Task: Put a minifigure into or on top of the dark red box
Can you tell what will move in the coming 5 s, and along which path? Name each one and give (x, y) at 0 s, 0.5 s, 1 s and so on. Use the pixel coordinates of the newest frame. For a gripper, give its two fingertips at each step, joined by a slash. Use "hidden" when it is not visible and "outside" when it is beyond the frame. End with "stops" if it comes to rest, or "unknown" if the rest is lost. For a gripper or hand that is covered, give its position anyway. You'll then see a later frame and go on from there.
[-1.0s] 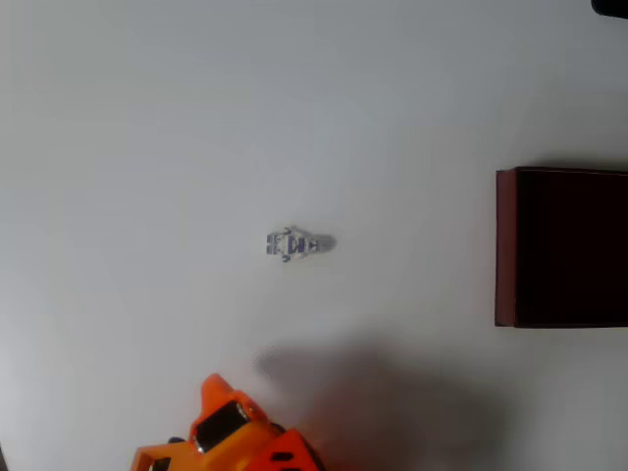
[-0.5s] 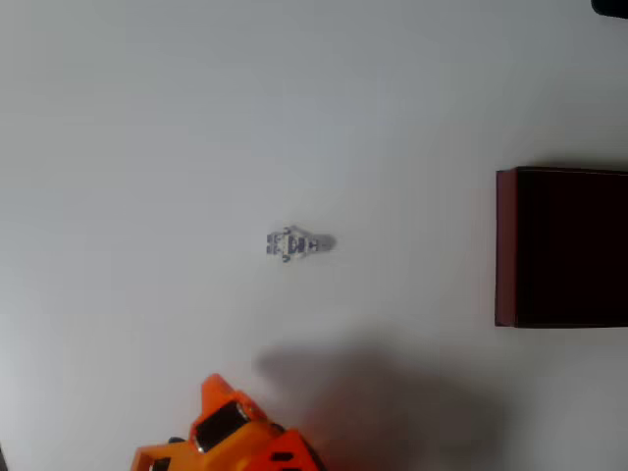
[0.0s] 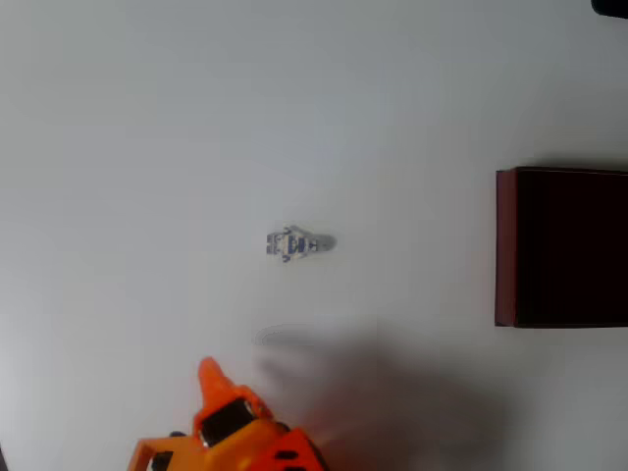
white Lego minifigure: (294, 244) (294, 244) (294, 244) (294, 244) hidden hidden hidden (264, 237) (260, 236) hidden hidden
gripper: (224, 376)/(214, 365) (231, 342)/(216, 316) (273, 305)/(264, 264) (281, 277)/(274, 232) (296, 262)/(294, 217) (308, 263)/(308, 219) (310, 262)/(310, 243) (308, 260)/(308, 260) (305, 259)/(304, 224) (270, 248)/(267, 204) (260, 259)/(258, 220)

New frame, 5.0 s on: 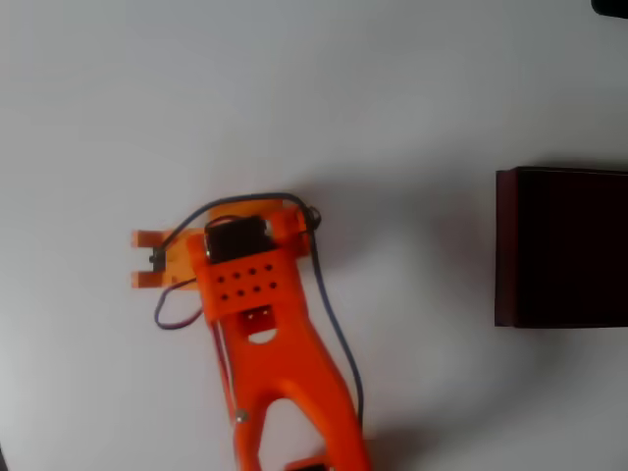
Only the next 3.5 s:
gripper: (260, 259)/(258, 220) (260, 252)/(259, 238) (259, 250)/(259, 245) (368, 270)/(369, 266) (550, 261)/(552, 257) (567, 242)/(583, 216) (321, 231)/(316, 198) (221, 336)/(218, 331)

